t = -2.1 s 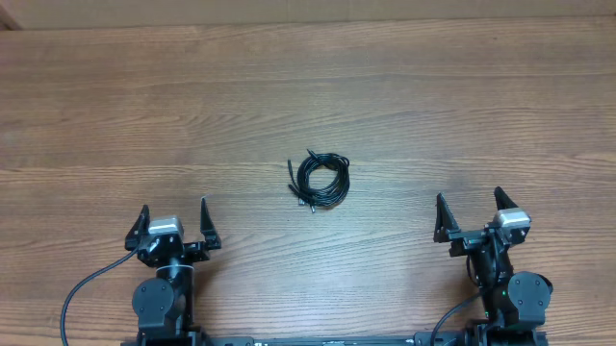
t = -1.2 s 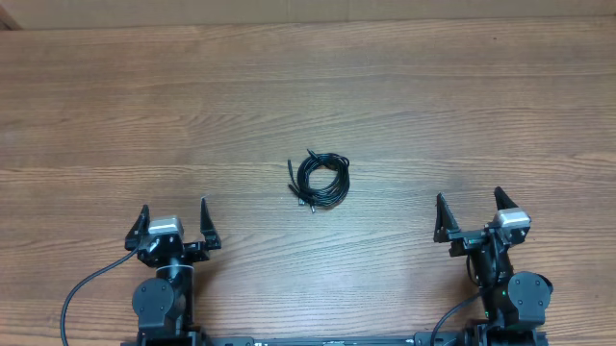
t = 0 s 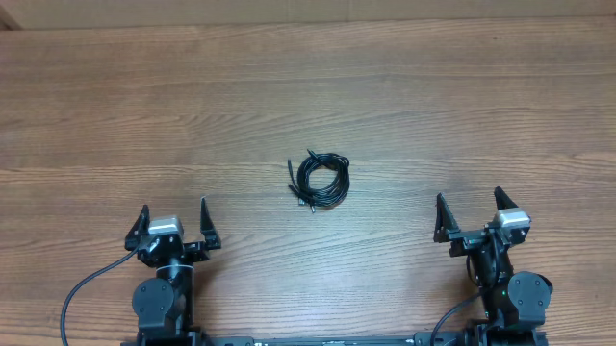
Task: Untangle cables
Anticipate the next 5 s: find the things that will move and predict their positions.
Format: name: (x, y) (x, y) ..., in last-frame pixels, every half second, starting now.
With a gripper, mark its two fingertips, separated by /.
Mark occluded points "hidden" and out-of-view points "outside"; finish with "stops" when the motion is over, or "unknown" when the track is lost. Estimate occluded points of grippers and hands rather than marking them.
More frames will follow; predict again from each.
black cable bundle: (321, 180) (321, 180) (321, 180) (321, 180) (321, 180) (321, 180) (321, 180) (321, 180) (325, 184) (331, 191) (322, 192)
robot's left gripper: (149, 207)/(202, 201) (156, 206)/(208, 201) (184, 194)/(228, 199) (143, 200)/(207, 210) (196, 173)/(244, 170) (242, 170)/(286, 163) (263, 180)/(306, 176) (286, 197)/(309, 192) (295, 185)/(311, 181) (310, 186)/(311, 186) (317, 162)/(317, 162)
robot's right gripper: (444, 196)/(496, 190) (437, 198)/(488, 189) (416, 220)/(460, 186) (448, 240)/(510, 200) (431, 180)/(472, 168) (388, 164)/(423, 176) (359, 181)/(401, 187) (357, 173)/(399, 183) (357, 173)/(399, 183) (357, 174)/(399, 184) (333, 182)/(374, 185)

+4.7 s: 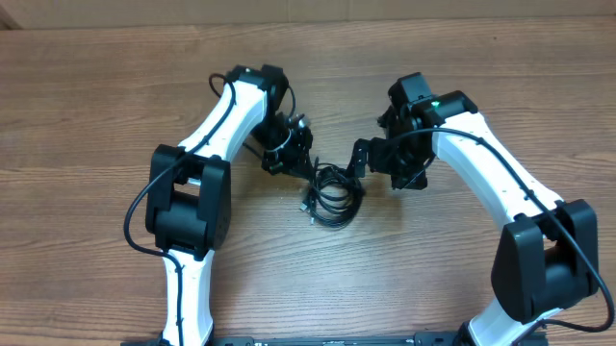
black cable bundle: (333, 194) (315, 191) (308, 190) (308, 190) (308, 190) (309, 190) (310, 190) (311, 190) (311, 190) (311, 190) (301, 188)
robot's left gripper: (314, 177)/(314, 177) (312, 161)/(312, 161) (272, 163)/(314, 152) (226, 162)/(265, 143) (225, 171)/(264, 152) (223, 170)/(263, 151) (223, 169)/(262, 151) (225, 154)/(263, 136) (227, 141)/(264, 124) stops
robot's right gripper: (351, 176)/(394, 184) (317, 189)/(356, 187) (299, 186)/(338, 176) (307, 174)/(327, 167) (295, 197)/(316, 185) (300, 195)/(324, 178) (308, 190)/(308, 190) (294, 160)/(295, 160) (300, 185)/(327, 173) (305, 186)/(322, 178) (313, 180)/(313, 180)

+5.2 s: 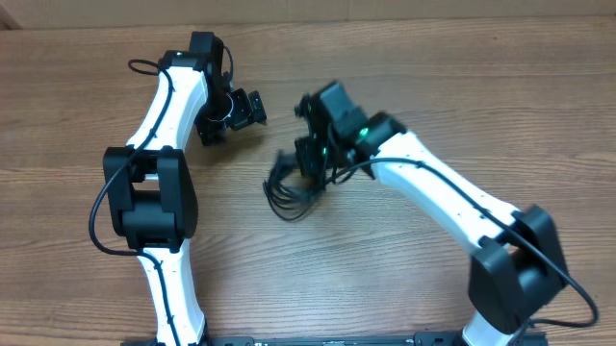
black cable bundle: (294, 186) (311, 148) (326, 145) (330, 142) (321, 163) (313, 185) (310, 193) stops
robot's left gripper: (227, 141)/(264, 123) (227, 141)/(264, 123) (227, 141)/(264, 123) (227, 141)/(264, 123) (227, 141)/(264, 123) (227, 141)/(264, 123) (228, 133)/(265, 116) (260, 165)/(293, 142) (266, 180)/(314, 177) (244, 183)/(298, 177) (273, 191)/(311, 185)
robot's right gripper: (304, 156)/(304, 156) (312, 90)/(312, 90) (335, 111)/(335, 111) (356, 111)/(356, 111) (355, 137)/(355, 137) (290, 141)/(295, 142) (333, 156)/(380, 159) (364, 140)/(411, 151) (414, 130)/(457, 152) (416, 131)/(459, 153) (393, 146)/(433, 167)

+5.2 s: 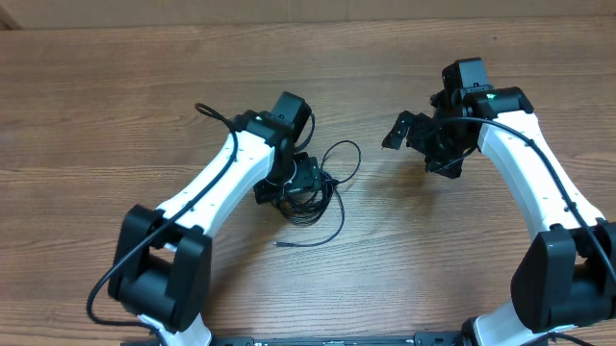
black cable bundle: (310, 193) (316, 199) (314, 191) (317, 180) (304, 179) (292, 177) (296, 177) (317, 154) (316, 143) (332, 148) (348, 149)
robot's left gripper: (277, 199)/(313, 190) (297, 212)/(298, 211) (311, 168)/(311, 168) (322, 161)/(322, 161) (258, 160)/(258, 160) (238, 175)/(239, 174) (257, 171)/(257, 170) (320, 124)/(320, 124) (317, 110)/(317, 110) (313, 116)/(313, 116) (219, 158)/(219, 158)
robot's right gripper: (388, 145)/(427, 166) (382, 145)/(422, 165) (368, 155)/(409, 172) (356, 165)/(380, 173) (384, 186)/(384, 186) (388, 85)/(388, 85) (398, 77)/(418, 85) (373, 115)/(409, 125) (346, 126)/(382, 135) (359, 156)/(360, 156) (379, 152)/(380, 153)

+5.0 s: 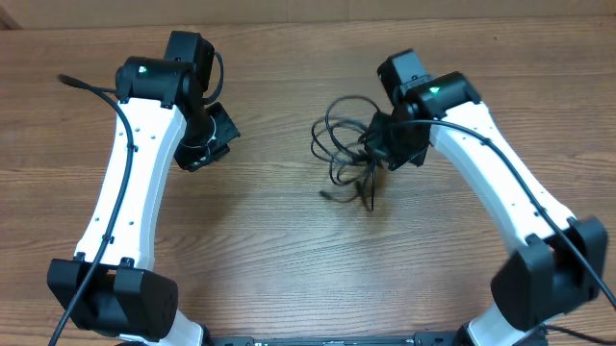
black cable bundle: (348, 149) (349, 136) (349, 123) (341, 126) (321, 154) (301, 182) (318, 166) (318, 164) (306, 161) (302, 165) (301, 170)
robot's left gripper: (219, 158)/(219, 158) (256, 148)/(279, 138) (283, 142)/(314, 124) (295, 131)/(315, 117) (283, 142)/(283, 142) (273, 139)/(273, 139) (314, 121)/(314, 121) (305, 117)/(305, 117) (293, 108)/(293, 108) (291, 111)/(291, 111) (282, 117)/(282, 116)
robot's right gripper: (379, 152)/(380, 153) (378, 119)/(378, 119) (386, 120)/(387, 120) (367, 130)/(368, 130) (383, 138)/(387, 140) (376, 129)/(399, 138) (349, 137)/(390, 150) (344, 163)/(382, 173) (325, 194)/(354, 200) (356, 215)/(356, 215) (309, 179)/(352, 181)

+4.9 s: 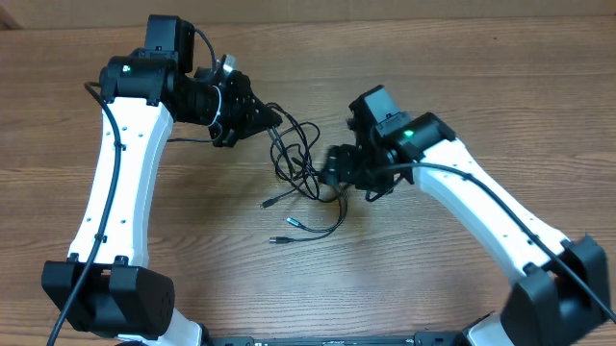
black cable bundle: (301, 170) (302, 168) (302, 169) (302, 170) (305, 175) (313, 189) (315, 189) (310, 186) (306, 183) stops
robot's left gripper: (280, 119)/(280, 119) (284, 117)/(284, 116) (282, 121)/(282, 121) (267, 133)/(267, 133) (222, 156)/(222, 156) (213, 166)/(214, 166) (181, 181)/(206, 161) (262, 167)/(298, 155) (323, 151)/(339, 165) (347, 159)/(354, 168) (337, 164)/(341, 168)
robot's right gripper: (323, 179)/(359, 184) (303, 181)/(333, 181) (311, 175)/(323, 175) (323, 183)/(323, 183) (354, 116)/(354, 116) (482, 101)/(482, 101) (499, 112)/(499, 112) (462, 60)/(462, 60) (446, 61)/(446, 61) (435, 59)/(435, 59) (457, 55)/(457, 55)

